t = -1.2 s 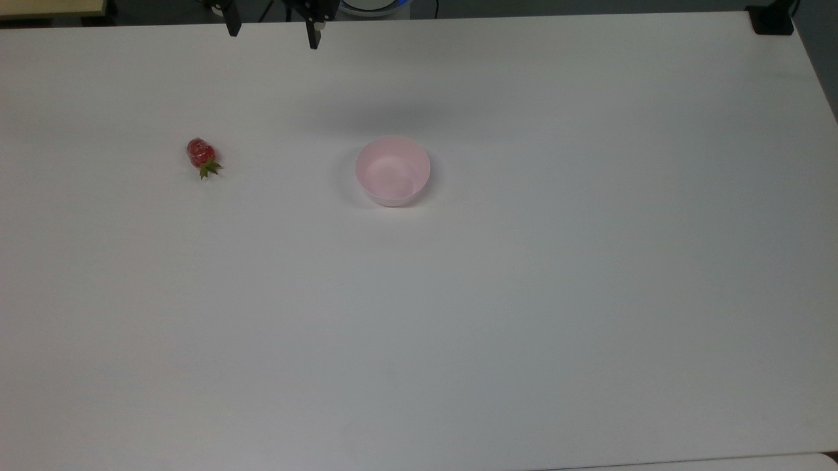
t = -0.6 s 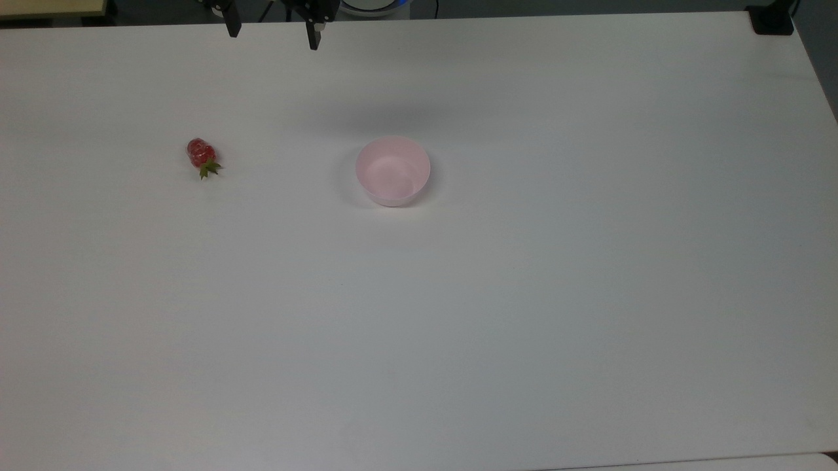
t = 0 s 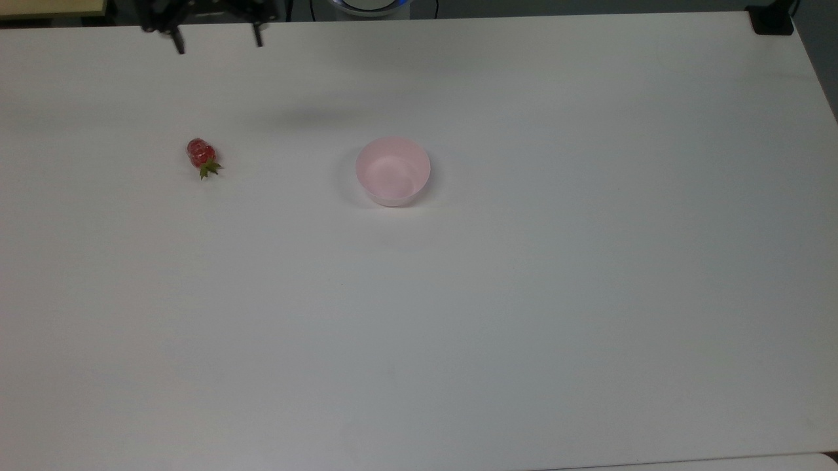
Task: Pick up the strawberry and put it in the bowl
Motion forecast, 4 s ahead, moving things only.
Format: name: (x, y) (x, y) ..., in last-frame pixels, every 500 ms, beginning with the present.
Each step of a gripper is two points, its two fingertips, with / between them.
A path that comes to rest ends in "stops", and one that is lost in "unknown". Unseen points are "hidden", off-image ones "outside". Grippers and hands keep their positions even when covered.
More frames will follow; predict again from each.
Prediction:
red strawberry: (203, 157) (203, 157) (203, 157) (212, 160) (287, 159) (370, 161) (381, 169) (374, 173) (373, 173)
gripper: (181, 44)/(255, 43) (156, 116)/(219, 115) (174, 161)/(229, 159) (192, 168)/(218, 167) (254, 170)/(281, 169) (380, 176)/(408, 179) (368, 183)/(407, 189) (326, 130)/(391, 147) (264, 15)/(334, 38)

